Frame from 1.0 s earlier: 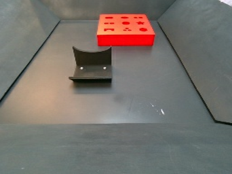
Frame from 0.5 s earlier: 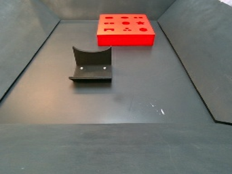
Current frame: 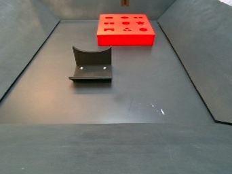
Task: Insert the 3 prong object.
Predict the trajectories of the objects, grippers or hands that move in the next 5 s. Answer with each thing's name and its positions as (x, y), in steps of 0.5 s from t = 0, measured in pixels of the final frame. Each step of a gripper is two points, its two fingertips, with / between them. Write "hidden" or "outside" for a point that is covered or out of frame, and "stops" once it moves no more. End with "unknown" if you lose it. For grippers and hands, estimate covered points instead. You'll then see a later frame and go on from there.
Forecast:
brown three-prong peg: (125, 2) (127, 5) (130, 7) (128, 10) (127, 12) (127, 13) (128, 14) (129, 16) (129, 16) (128, 18) (127, 22)
robot gripper: outside outside outside (122, 6)/(133, 3) (121, 7)/(133, 4) (121, 8)/(132, 6) (122, 10)/(133, 7) (124, 12)/(135, 10) (123, 13)/(134, 10) (122, 15)/(133, 11) (122, 20)/(132, 17)

